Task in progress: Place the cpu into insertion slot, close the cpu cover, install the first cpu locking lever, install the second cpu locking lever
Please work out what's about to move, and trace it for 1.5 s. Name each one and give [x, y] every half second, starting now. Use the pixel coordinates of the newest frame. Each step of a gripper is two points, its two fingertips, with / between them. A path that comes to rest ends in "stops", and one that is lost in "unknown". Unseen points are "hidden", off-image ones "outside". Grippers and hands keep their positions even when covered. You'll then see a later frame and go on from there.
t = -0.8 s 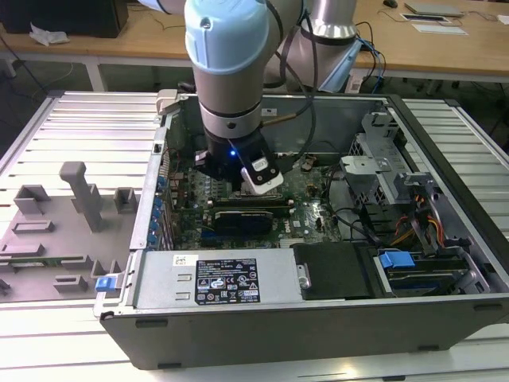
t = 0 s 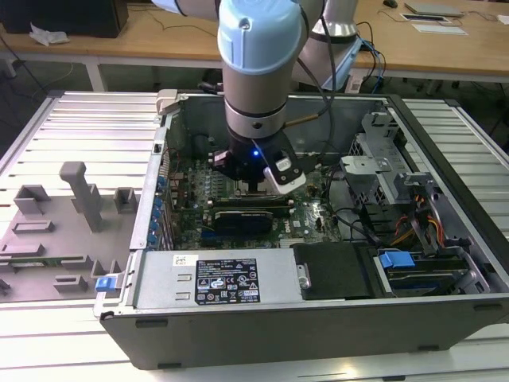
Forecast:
gripper: [254, 188]/[254, 188] [256, 188]/[256, 188] [256, 180]/[256, 180] [256, 177]/[256, 177]

